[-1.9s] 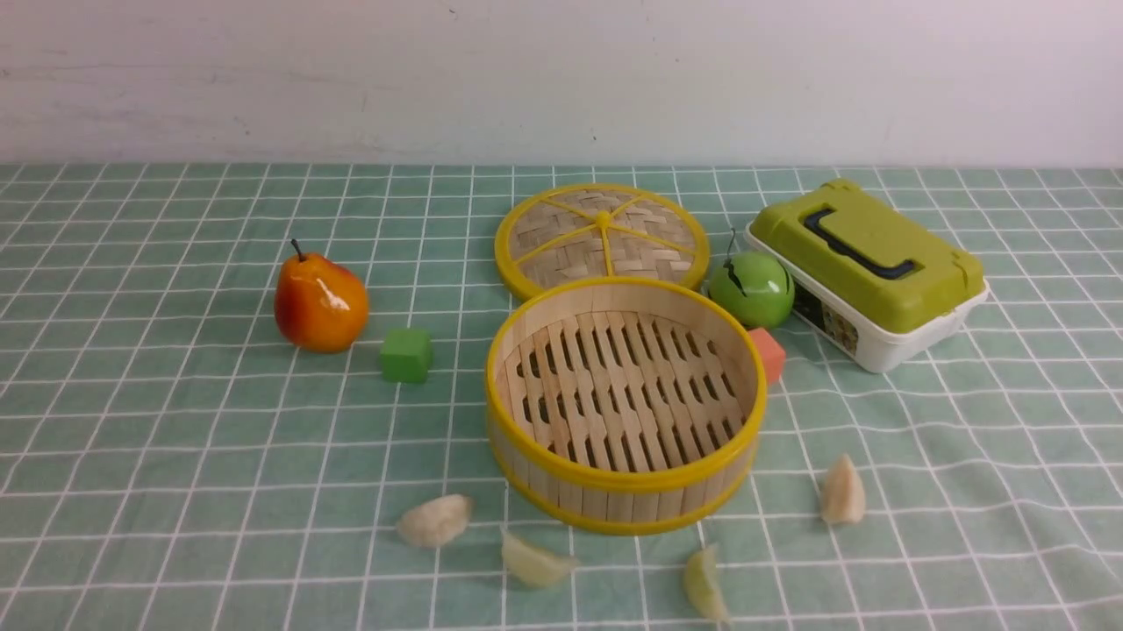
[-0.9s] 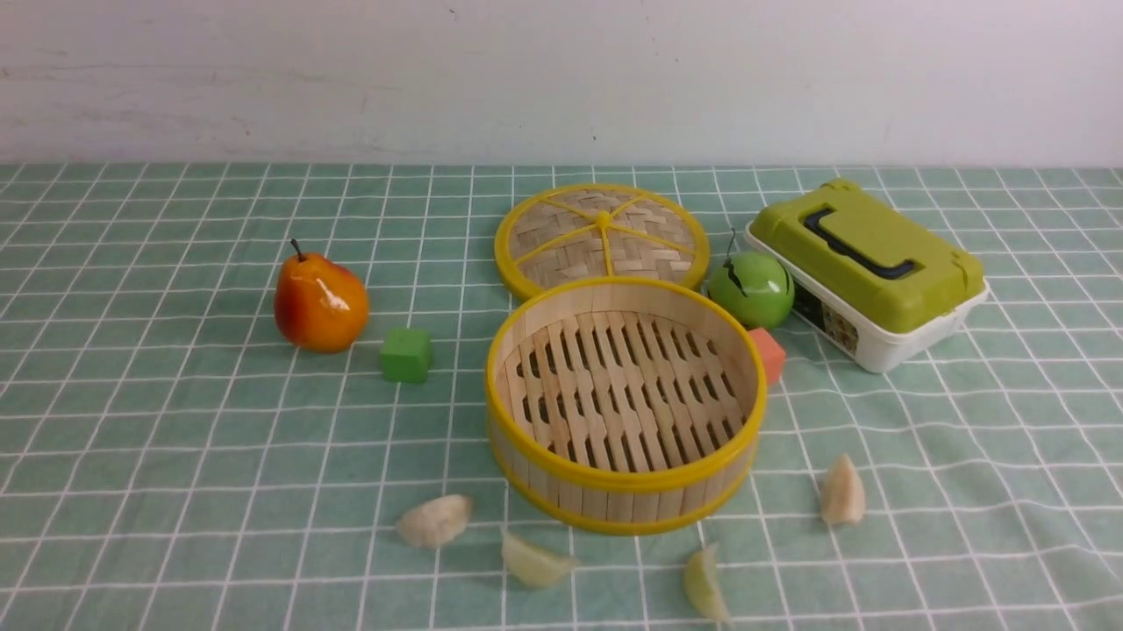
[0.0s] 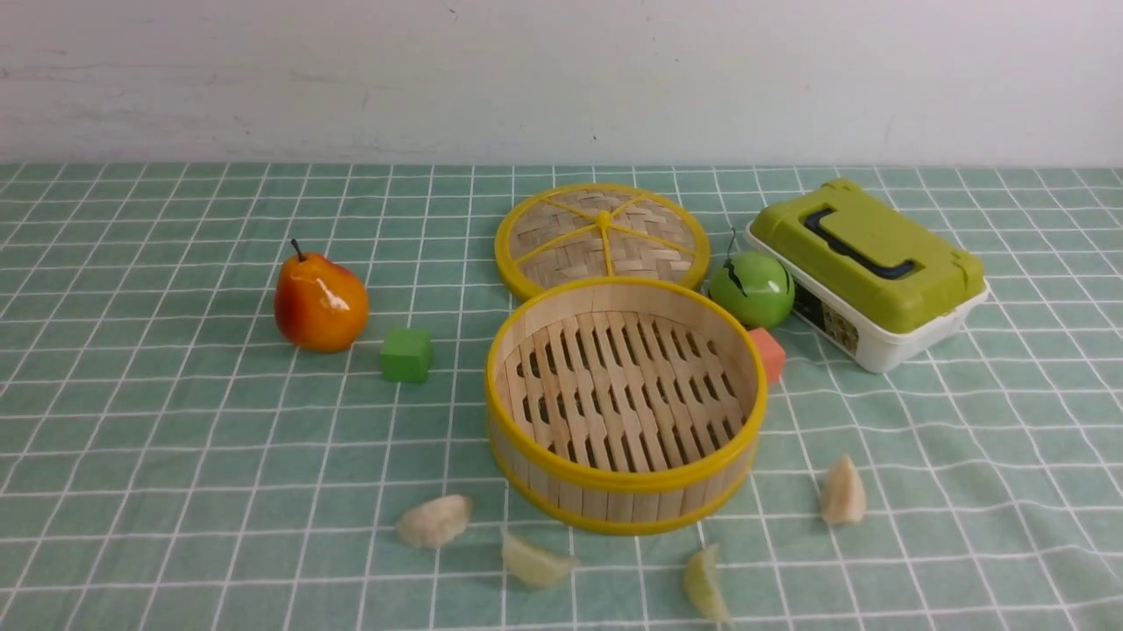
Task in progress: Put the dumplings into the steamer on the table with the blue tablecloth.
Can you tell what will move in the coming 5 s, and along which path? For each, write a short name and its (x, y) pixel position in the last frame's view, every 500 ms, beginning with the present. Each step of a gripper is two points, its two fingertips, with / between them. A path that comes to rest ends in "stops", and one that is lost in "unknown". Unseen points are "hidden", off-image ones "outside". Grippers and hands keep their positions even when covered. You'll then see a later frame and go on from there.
white dumpling: (435, 521) (435, 521) (435, 521) (435, 521) (454, 504) (545, 422) (637, 340) (652, 358) (662, 368) stops
robot's left gripper: outside outside outside (226, 543)/(230, 545) (404, 462)/(460, 508) (435, 494)/(461, 512) (635, 327)/(669, 332) (638, 357)/(695, 364) (536, 294)/(618, 314) (456, 546)/(536, 546) (505, 573)/(560, 567)
robot's right gripper: outside outside (1120, 528)/(1120, 528) (961, 604)/(961, 604) (960, 590)/(961, 589) (964, 590)/(966, 589) (1006, 623)/(1008, 620) (1062, 624)/(1067, 619) (1055, 594)/(1061, 587) (1045, 589)/(1053, 581) (1043, 591)/(1052, 582)

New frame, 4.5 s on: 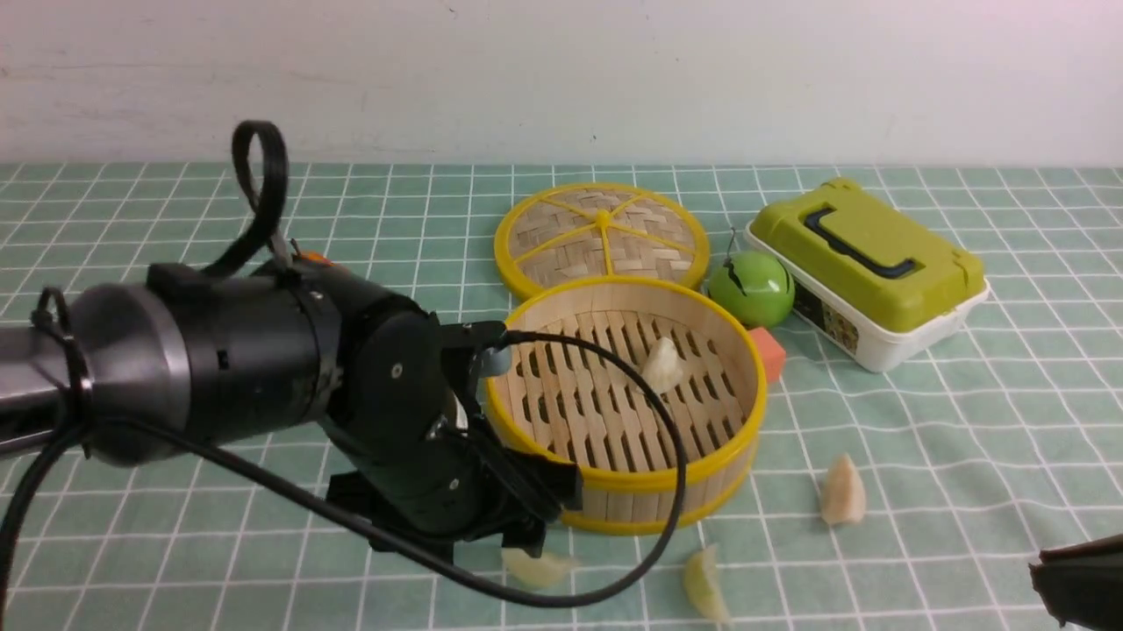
pale green dumpling: (535, 563) (535, 563) (525, 554) (598, 337) (563, 380) (560, 383) stops
pale green dumpling: (705, 584) (705, 584) (705, 584) (705, 584) (705, 584) (705, 584) (705, 584) (705, 584) hidden (618, 422) (615, 420)
robot's left gripper: (456, 546)/(536, 546) (505, 573)/(560, 567) (508, 554)/(544, 554) (578, 333)/(613, 333) (555, 385)/(584, 386) (487, 247)/(566, 255) (272, 471)/(272, 471) outside outside outside outside
robot's right gripper: (1045, 589)/(1053, 581) (1043, 591)/(1052, 582) (1042, 591)/(1052, 581) (1037, 582)/(1047, 572) (1040, 603)/(1052, 590) (946, 567)/(958, 552) (763, 568)/(813, 535) (672, 603)/(731, 575) (657, 434)/(683, 419) (596, 432)/(621, 420) (637, 398)/(709, 365)

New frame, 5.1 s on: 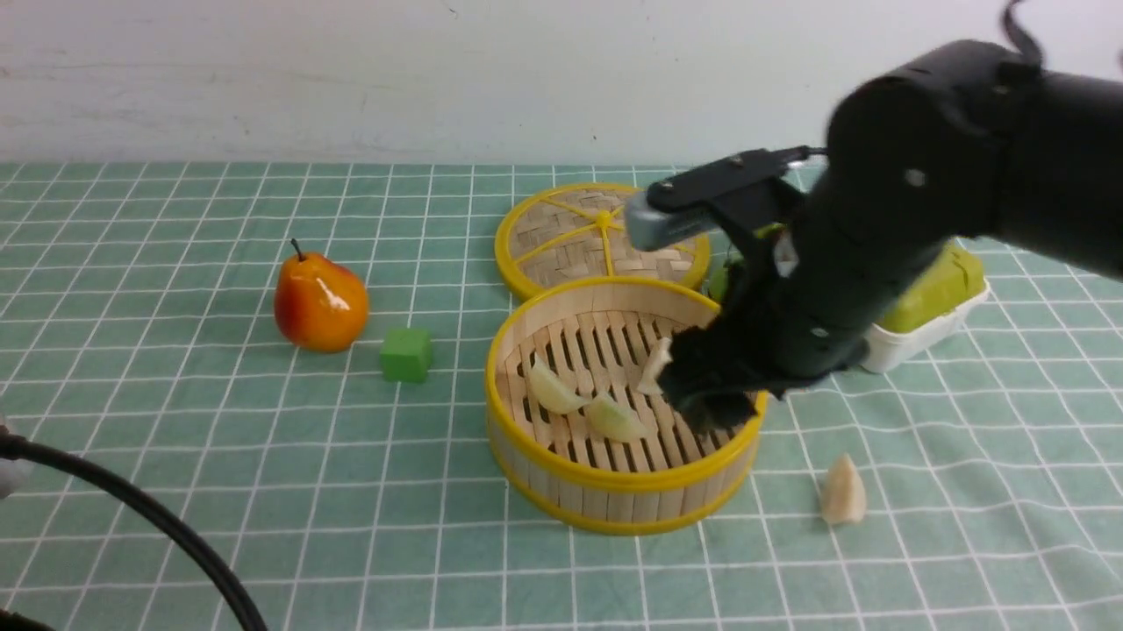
white dumpling: (842, 493) (842, 493) (842, 497) (826, 448) (785, 352) (738, 384) (691, 415) stops
robot's right gripper: (693, 414)/(766, 380) (856, 482)/(932, 470) (809, 498)/(867, 494) (820, 500)/(854, 498) (720, 352)/(753, 342) (667, 421)/(698, 410) (695, 343)/(736, 330) (914, 318)/(914, 318) (1071, 315)/(1071, 315) (1069, 323)/(1069, 323) outside

